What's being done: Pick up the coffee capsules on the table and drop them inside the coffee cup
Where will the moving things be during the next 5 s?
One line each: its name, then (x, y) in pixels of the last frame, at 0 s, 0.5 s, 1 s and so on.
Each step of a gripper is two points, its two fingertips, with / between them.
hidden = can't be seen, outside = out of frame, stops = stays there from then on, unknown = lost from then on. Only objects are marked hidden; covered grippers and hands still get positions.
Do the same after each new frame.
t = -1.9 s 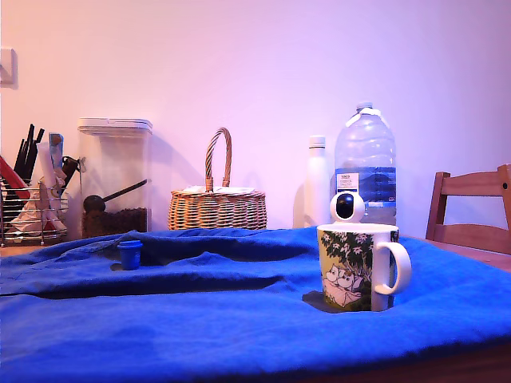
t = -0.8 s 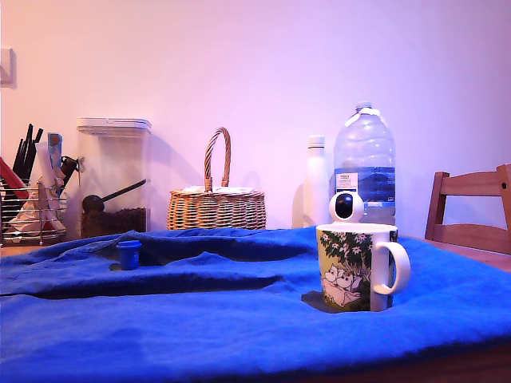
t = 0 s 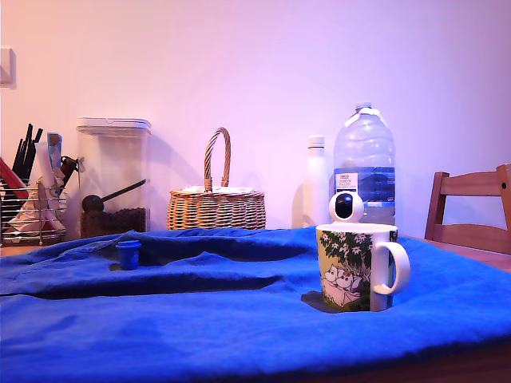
gripper: outside outside outside/(1, 182) outside/(17, 213) outside/(28, 233) (26, 254)/(67, 249) (55, 255)/(93, 251) (76, 256)/(111, 253) (93, 259)/(126, 258) (103, 254)/(135, 252) (110, 258)/(141, 257)

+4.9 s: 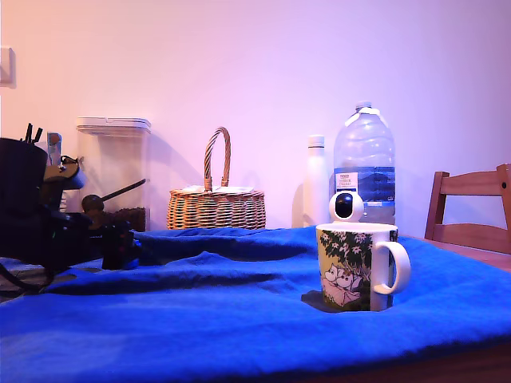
blue coffee capsule: (129, 255) (129, 255) hidden hidden (135, 254) (142, 255) (149, 242) (152, 215) (152, 183) (173, 158) (211, 150)
gripper: (110, 256)/(141, 255) (117, 255)/(147, 254) (122, 258)/(152, 256) (125, 260)/(150, 258) (133, 258)/(146, 257) (142, 259)/(154, 258) (151, 253)/(162, 252) (144, 216)/(154, 214) (140, 177)/(151, 173) (171, 167)/(181, 162) (222, 163)/(233, 156)

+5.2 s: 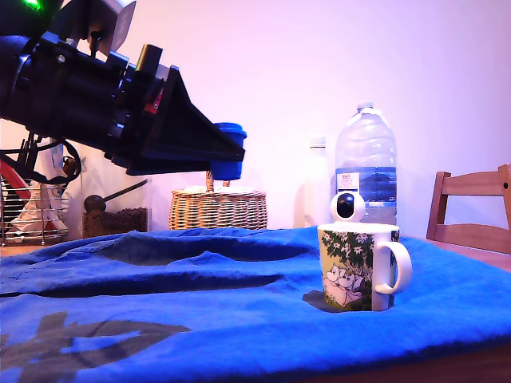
blue coffee capsule: (227, 151) (243, 134) (283, 144) (319, 161) (341, 185) (342, 195) (344, 188) hidden hidden hidden hidden
dark grey coffee capsule: hidden hidden hidden hidden hidden hidden hidden (214, 303) (191, 294) (172, 287) (172, 287)
gripper: (227, 162)/(239, 155) (237, 157)/(249, 150) (282, 140)/(296, 133) (322, 167)/(337, 160) (342, 195)/(358, 189) (340, 208)/(355, 203) (345, 196)/(367, 188) (349, 184)/(381, 170) (355, 184)/(386, 167) (366, 182)/(380, 173) (347, 157)/(347, 157)

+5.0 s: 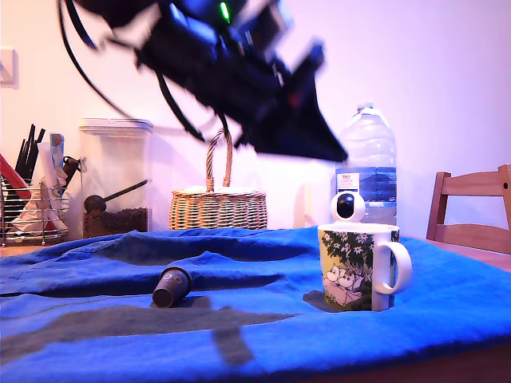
gripper: (347, 157)/(347, 157) (325, 147)/(325, 147) (273, 162)/(273, 162) (204, 162)/(204, 162) (150, 181)/(150, 180) (116, 172)/(116, 172) (87, 192)/(87, 192) (89, 189)/(101, 184) (85, 199)/(117, 186) (99, 209)/(135, 200) (115, 248)/(152, 242)

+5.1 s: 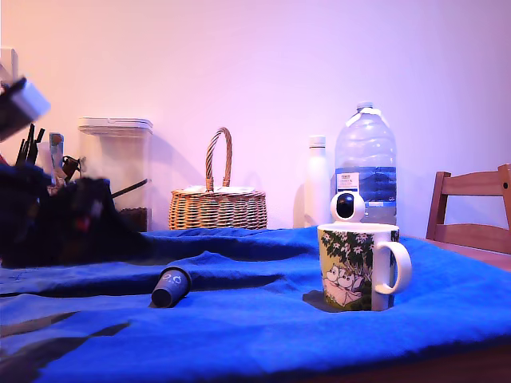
dark grey coffee capsule: (172, 287) (172, 287) (172, 287) (172, 287) (173, 286) (187, 276) (210, 237) (220, 183) (238, 155) (260, 114) (303, 135)
gripper: (114, 253)/(151, 247) (116, 269)/(154, 265) (137, 265)/(175, 261) (148, 290)/(187, 287) (160, 297)/(188, 295) (179, 291)/(193, 290) (200, 257)/(211, 254) (207, 187)/(217, 182) (222, 181)/(232, 174) (252, 126)/(263, 119) (304, 145)/(317, 138)

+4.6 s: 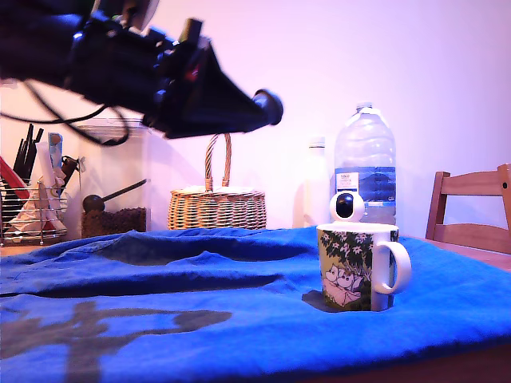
dark grey coffee capsule: (263, 110) (307, 138) (352, 165) (364, 194) (360, 212) (355, 233) (354, 238) stops
gripper: (253, 126)/(264, 118) (311, 149)/(323, 141) (348, 178)/(361, 171) (356, 203)/(370, 197) (344, 227)/(359, 223) (339, 232)/(362, 226) (349, 216)/(361, 212) (354, 186)/(354, 186) (356, 126)/(356, 126) (301, 127)/(301, 127) (182, 154)/(183, 154)

